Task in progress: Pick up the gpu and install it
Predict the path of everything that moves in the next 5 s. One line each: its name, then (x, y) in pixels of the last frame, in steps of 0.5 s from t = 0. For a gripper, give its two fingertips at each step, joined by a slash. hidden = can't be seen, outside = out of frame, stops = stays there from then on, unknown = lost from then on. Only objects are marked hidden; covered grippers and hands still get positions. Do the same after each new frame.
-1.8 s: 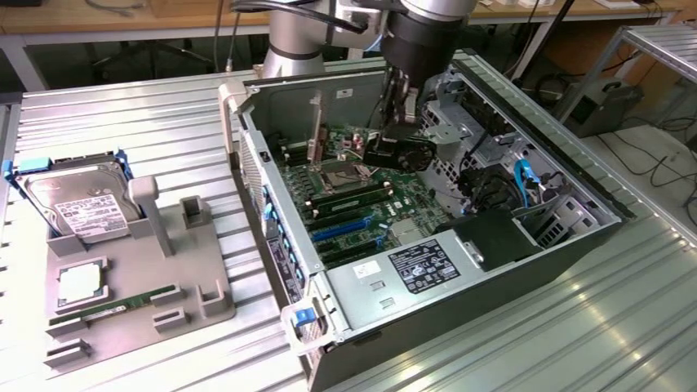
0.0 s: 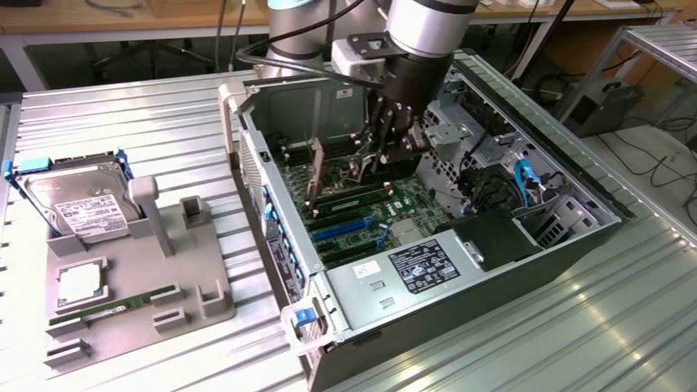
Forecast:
graphics card with metal bracket: (369, 169) (366, 179) (362, 188) (358, 196) (356, 200) (353, 205) (351, 209) (348, 213) stops
gripper: (375, 160)/(380, 169) (374, 168)/(379, 177) (363, 179)/(368, 188) (362, 187)/(367, 197) (357, 193)/(362, 202) (354, 196)/(359, 205) (351, 199)/(355, 209) (349, 203)/(353, 212) stops

